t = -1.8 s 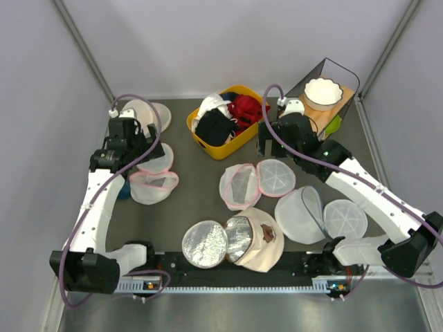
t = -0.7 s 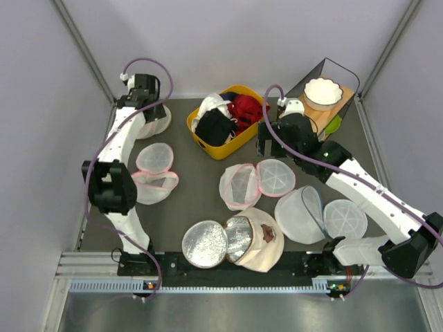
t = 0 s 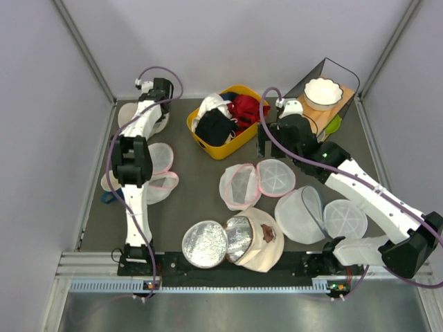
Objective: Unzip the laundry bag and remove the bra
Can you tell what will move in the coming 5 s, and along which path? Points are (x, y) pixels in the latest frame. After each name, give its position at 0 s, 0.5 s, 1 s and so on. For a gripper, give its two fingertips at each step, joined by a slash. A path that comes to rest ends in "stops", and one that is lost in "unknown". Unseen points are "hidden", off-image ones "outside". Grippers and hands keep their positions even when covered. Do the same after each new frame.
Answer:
cream mesh laundry bag: (143, 119) (170, 114) (192, 121) (201, 132) (207, 149) (195, 183) (184, 201) (198, 192) (212, 182) (209, 184) (205, 174)
robot's left gripper: (147, 124)/(147, 124) (148, 109)/(148, 109) (179, 131)/(179, 131) (183, 132)/(183, 132) (170, 140)/(188, 139) (139, 143)/(164, 137) (160, 185)/(181, 175) (183, 186)/(183, 186) (200, 173)/(200, 173) (196, 165)/(197, 166) (169, 164)/(188, 157)
robot's right gripper: (258, 145)/(284, 141) (254, 144)/(280, 140) (233, 149)/(254, 142) (219, 138)/(237, 139) (226, 139)/(226, 139) (187, 182)/(207, 169) (232, 155)/(255, 148) (225, 164)/(246, 155) (218, 171)/(231, 155) (219, 172)/(219, 172) (207, 157)/(207, 157)

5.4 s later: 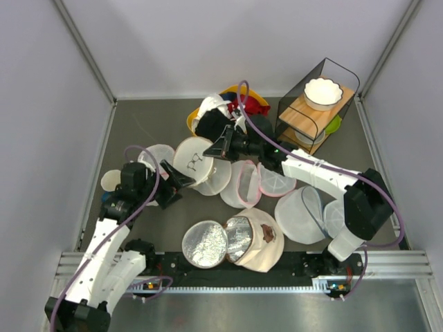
cream mesh laundry bag: (201, 166) (197, 167) (189, 174) (191, 176) (192, 176) (197, 176) (202, 174) stops
robot's left gripper: (182, 195)/(194, 180) (195, 179)/(196, 176) (188, 172)/(188, 172) (188, 174)/(188, 174) (187, 175)/(187, 175) (187, 175)/(187, 175) (189, 165)/(189, 165) (179, 162)/(192, 148) (188, 189)/(198, 174) (197, 172)/(197, 172) (188, 159)/(189, 158)
robot's right gripper: (204, 154)/(204, 154) (204, 154)/(204, 154) (213, 162)/(228, 163) (203, 188)/(215, 184) (200, 189)/(208, 186) (208, 183)/(208, 183) (225, 180)/(225, 180) (214, 187)/(214, 187) (212, 187)/(212, 187) (222, 185)/(222, 185) (224, 179)/(224, 179)

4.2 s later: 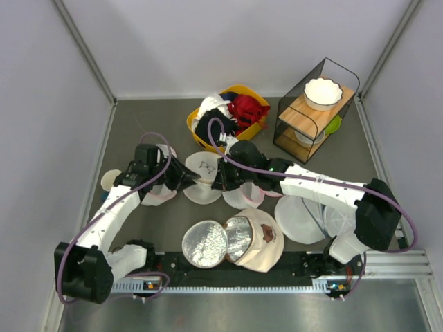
cream mesh laundry bag: (204, 178) (204, 177) (204, 177) (204, 176) (204, 176) (198, 172) (198, 178) (200, 176) (203, 173) (207, 169) (206, 172)
robot's left gripper: (196, 181)/(200, 176) (193, 170)/(193, 170) (181, 155)/(194, 143) (182, 171)/(195, 158) (204, 175)/(206, 173) (188, 164)/(188, 164) (179, 170)/(191, 158) (191, 185)/(202, 171) (194, 172)/(194, 172) (185, 161)/(197, 152) (185, 180)/(197, 167)
robot's right gripper: (212, 187)/(212, 187) (231, 183)/(231, 183) (214, 182)/(214, 182) (212, 185)/(212, 185) (212, 186)/(212, 186) (225, 182)/(225, 182) (215, 182)/(215, 182) (214, 184)/(214, 184) (232, 177)/(232, 177) (220, 180)/(220, 180) (217, 181)/(217, 181)

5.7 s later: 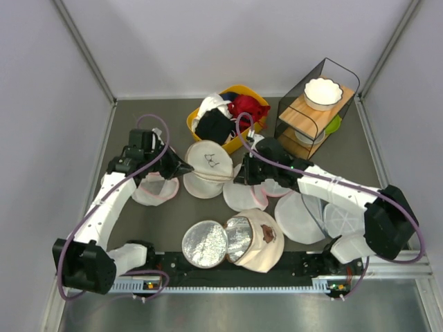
cream mesh laundry bag: (208, 169) (208, 172) (209, 174) (210, 173) (210, 168) (207, 171) (207, 181) (206, 181) (206, 182) (209, 185) (210, 186)
robot's left gripper: (192, 168)/(192, 168) (188, 163)/(189, 163) (185, 176)/(198, 164) (203, 184)/(212, 173) (201, 170)/(201, 170) (196, 170)/(196, 170) (184, 183)/(196, 173) (176, 171)/(187, 164) (185, 173)/(185, 173) (197, 180)/(197, 180) (199, 180)/(199, 180)
robot's right gripper: (235, 181)/(235, 181) (231, 177)/(231, 177) (230, 181)/(230, 181) (227, 180)/(227, 180) (234, 181)/(234, 181) (227, 181)/(241, 179) (227, 169)/(244, 167) (226, 174)/(242, 171) (213, 176)/(228, 173) (199, 174)/(216, 172) (199, 176)/(217, 175)

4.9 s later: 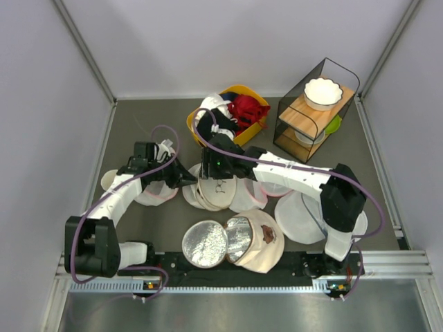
cream mesh laundry bag: (210, 186) (210, 186) (213, 189) (211, 185) (211, 186) (211, 187) (210, 187) (210, 187) (211, 186) (213, 183) (209, 174)
navy blue bra: (206, 185) (206, 185) (208, 185) (206, 183) (204, 181) (204, 182) (203, 182) (202, 181) (205, 180) (207, 173) (206, 160)
robot's left gripper: (199, 180)/(199, 180) (199, 180)/(199, 180) (199, 181)/(199, 181) (189, 180)/(189, 180) (183, 179)/(185, 176) (197, 161)/(205, 160) (198, 183)/(207, 183) (192, 179)/(206, 178) (203, 179)/(203, 179) (211, 160)/(211, 160) (208, 141)/(208, 141)
robot's right gripper: (200, 176)/(214, 176) (198, 177)/(217, 176) (214, 181)/(214, 181) (223, 168)/(223, 168) (234, 177)/(234, 177) (234, 182)/(234, 182) stops

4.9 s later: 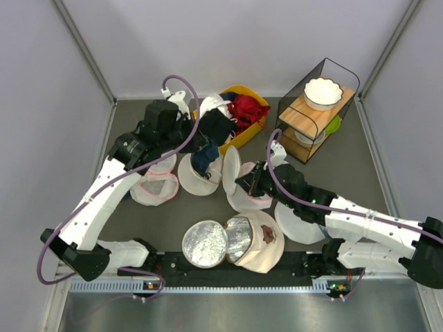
cream mesh laundry bag: (208, 172) (214, 178) (215, 184) (213, 189) stops
navy blue bra: (205, 157) (211, 171) (217, 174) (216, 156) (220, 116) (228, 105) (223, 109) (218, 121) (215, 127) stops
robot's left gripper: (207, 142)/(207, 142) (213, 164)/(213, 164) (223, 171)/(223, 171) (221, 146)/(221, 146) (222, 94)/(222, 94) (230, 78)/(230, 78) (220, 95)/(220, 95) (213, 124)/(213, 124) (207, 130)/(207, 130) (198, 128)/(216, 124) (210, 115)/(213, 115)
robot's right gripper: (236, 180)/(236, 180) (238, 175)/(238, 175) (235, 173)/(235, 173) (238, 179)/(238, 179) (239, 180)/(239, 180) (244, 175)/(244, 175) (238, 172)/(238, 172) (235, 170)/(235, 170) stops

